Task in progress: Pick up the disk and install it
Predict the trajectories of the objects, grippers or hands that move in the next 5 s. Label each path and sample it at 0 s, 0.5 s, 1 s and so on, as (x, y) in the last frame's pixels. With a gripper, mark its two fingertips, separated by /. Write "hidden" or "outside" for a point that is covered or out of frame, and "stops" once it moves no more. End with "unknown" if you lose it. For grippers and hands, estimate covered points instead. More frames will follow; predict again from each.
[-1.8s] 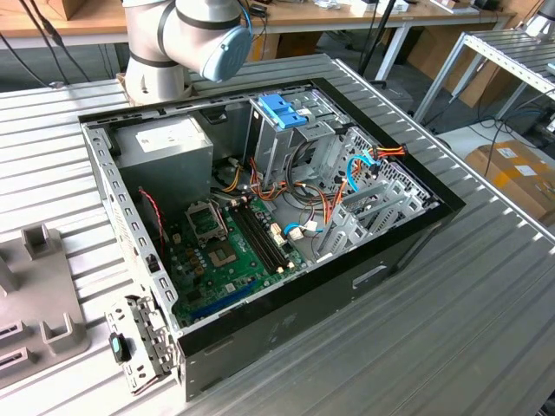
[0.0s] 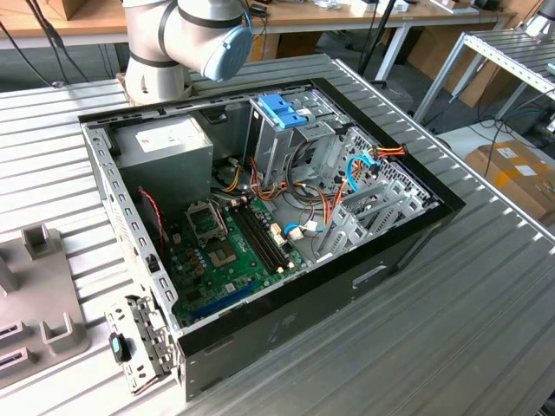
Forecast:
hard disk in blue caddy: hidden hidden hidden (2, 142) (6, 132) (7, 127) (10, 117) (13, 102) (16, 93) (21, 86) (25, 83)

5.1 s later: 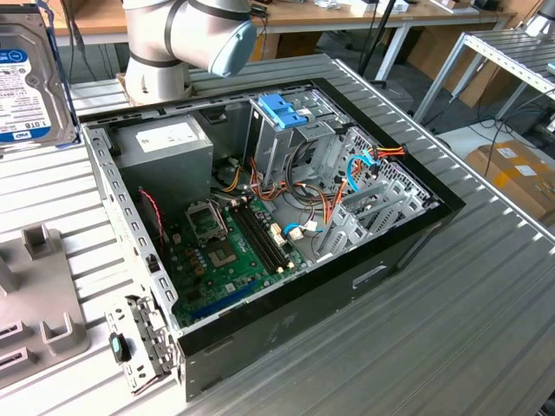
hard disk in blue caddy: (26, 82) (33, 80) (46, 78) (61, 76) (76, 74) (95, 72) (118, 70) (142, 68) (160, 65) (176, 63) (192, 62)
gripper: outside (7, 38)/(10, 52) (29, 37)/(33, 50) (50, 35)/(55, 48) (69, 34)/(74, 46) (93, 32)/(100, 44) (116, 30)/(123, 42) (139, 28)/(146, 40) (158, 27)/(165, 38) (180, 25)/(188, 36) (194, 24)/(202, 34)

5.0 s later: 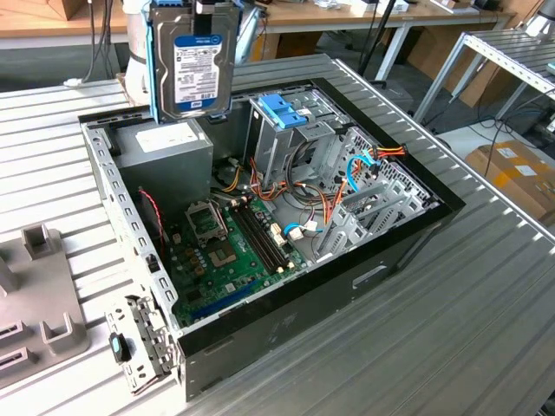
hard disk in blue caddy: (192, 62) (210, 60) (222, 59) (234, 58) (245, 57) (258, 55) (268, 54) (277, 53) (290, 52) (298, 51) (299, 51)
gripper: (194, 24)/(202, 34) (210, 23)/(219, 33) (226, 22)/(235, 32) (236, 21)/(245, 31) (248, 20)/(257, 30) (258, 19)/(268, 29) (272, 18)/(281, 27) (282, 18)/(292, 26) (296, 17)/(306, 25) (304, 16)/(314, 25) (305, 16)/(315, 25)

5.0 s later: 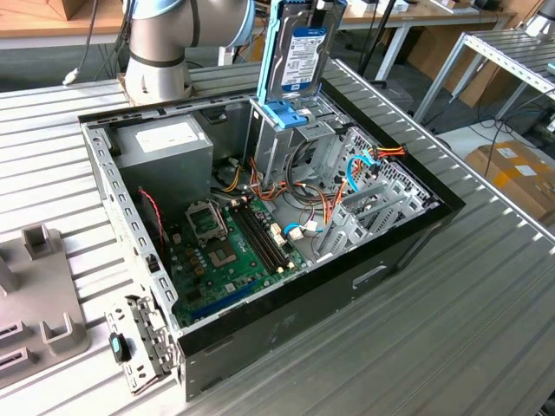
hard disk in blue caddy: (299, 51) (300, 52) (302, 53) (303, 54) (305, 56) (307, 58) (310, 61) (313, 63) (315, 65) (317, 67) (320, 69)
gripper: (305, 16)/(315, 25) (305, 17)/(315, 25) (307, 18)/(317, 26) (309, 19)/(319, 28) (311, 21)/(321, 30) (313, 23)/(323, 31) (316, 25)/(326, 34) (319, 27)/(329, 36) (322, 30)/(333, 39) (325, 32)/(336, 41) (327, 34)/(338, 43)

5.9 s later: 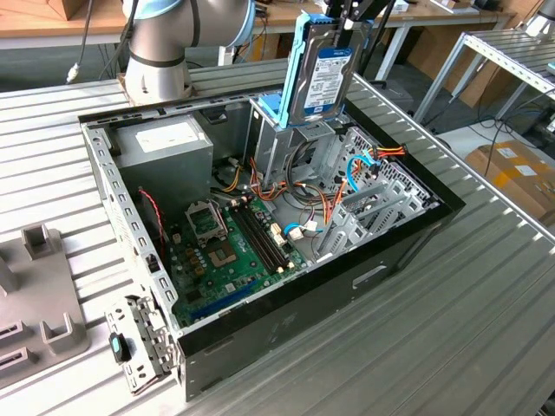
hard disk in blue caddy: (323, 73) (327, 75) (330, 78) (333, 80) (336, 83) (340, 87) (347, 93) (352, 98) (356, 101) (358, 100) (360, 95)
gripper: (330, 36)/(341, 45) (330, 36)/(341, 45) (332, 38)/(344, 47) (337, 42)/(348, 51) (341, 45)/(353, 55) (347, 50)/(359, 60) (354, 56)/(367, 66) (361, 61)/(374, 71) (364, 64)/(377, 74) (365, 63)/(378, 73) (367, 57)/(381, 68)

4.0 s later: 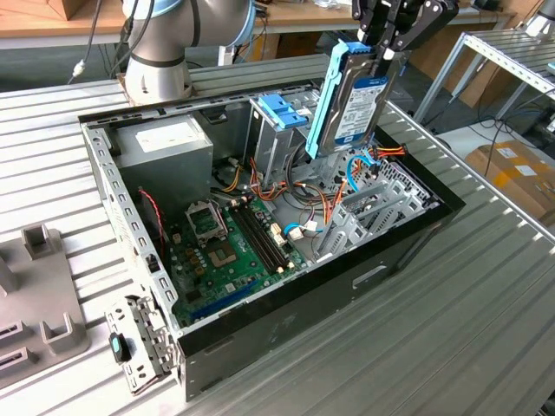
hard disk in blue caddy: (356, 101) (358, 100) (360, 95) (361, 94) (362, 96) (369, 102) (376, 109) (384, 116) (393, 124) (400, 131) (401, 134)
gripper: (364, 64)/(377, 74) (365, 63)/(378, 73) (367, 57)/(381, 68) (368, 56)/(382, 66) (368, 56)/(382, 66) (378, 63)/(392, 74) (387, 70)/(401, 80) (395, 76)/(410, 87) (406, 84)/(422, 96) (414, 90)/(430, 102) (417, 92)/(433, 104)

